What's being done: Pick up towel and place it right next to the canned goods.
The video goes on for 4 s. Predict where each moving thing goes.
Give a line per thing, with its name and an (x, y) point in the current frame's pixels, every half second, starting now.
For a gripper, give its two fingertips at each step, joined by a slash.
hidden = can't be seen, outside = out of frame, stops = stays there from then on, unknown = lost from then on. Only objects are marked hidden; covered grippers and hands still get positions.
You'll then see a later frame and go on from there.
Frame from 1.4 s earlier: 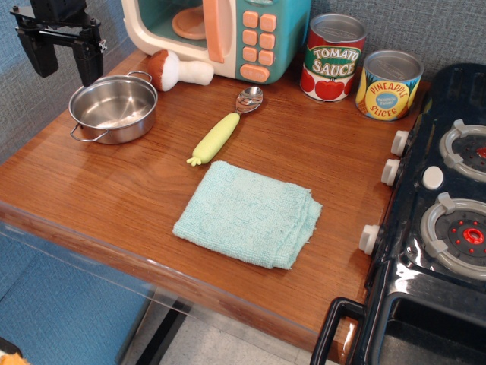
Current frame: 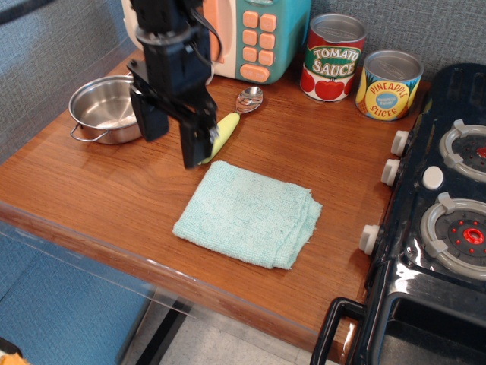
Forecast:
light blue folded towel: (248, 214) (248, 214) (248, 214) (261, 198) (288, 171) (315, 149) (324, 143) stops
black robot gripper: (155, 138)/(194, 165) (187, 185)/(227, 221) (195, 210)/(235, 246) (207, 196)/(246, 227) (233, 171)/(273, 197) (262, 148)/(301, 171) (273, 129)/(314, 151) (281, 96)/(323, 120) (272, 93)/(315, 117)

